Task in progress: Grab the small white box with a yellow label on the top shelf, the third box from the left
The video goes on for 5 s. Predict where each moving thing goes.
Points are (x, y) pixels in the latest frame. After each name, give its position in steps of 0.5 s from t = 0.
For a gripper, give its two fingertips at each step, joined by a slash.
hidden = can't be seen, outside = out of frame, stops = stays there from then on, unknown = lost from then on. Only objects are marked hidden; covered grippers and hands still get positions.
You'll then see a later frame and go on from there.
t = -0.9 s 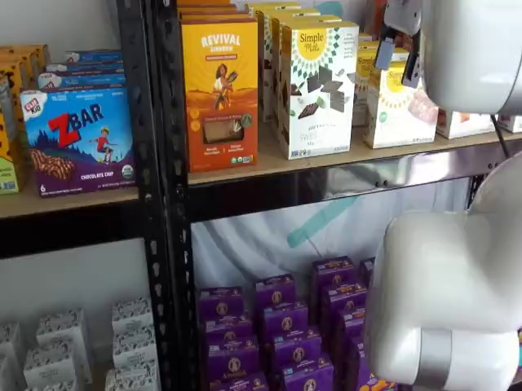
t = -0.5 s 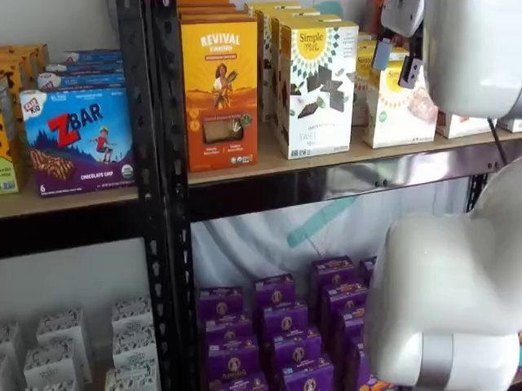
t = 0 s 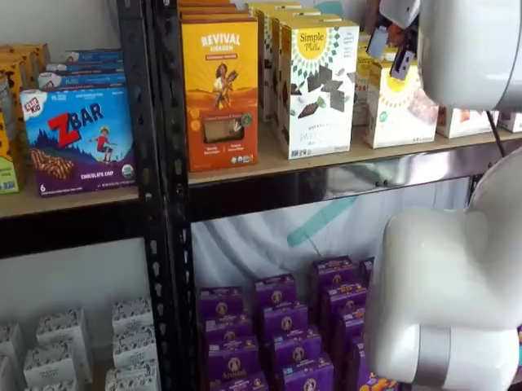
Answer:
robot gripper: (373, 56)/(397, 78) (374, 59)/(398, 81) (376, 61)/(398, 85) (378, 64)/(399, 88) (381, 65)/(402, 89) (383, 66)/(405, 91) stops

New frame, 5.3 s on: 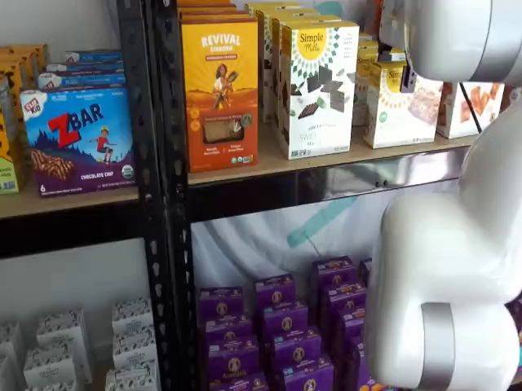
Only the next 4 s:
small white box with yellow label: (401, 104) (402, 104) (403, 104) (404, 104) (405, 104) (407, 104) (411, 106) (418, 112) (422, 116)
robot gripper: (383, 66)/(407, 92) (384, 67)/(403, 94) (386, 71)/(401, 95) (388, 76)/(399, 95) (390, 78)/(398, 95) (392, 78)/(400, 95) (397, 79)/(405, 96) (404, 85)/(412, 101) (408, 90)/(416, 106)

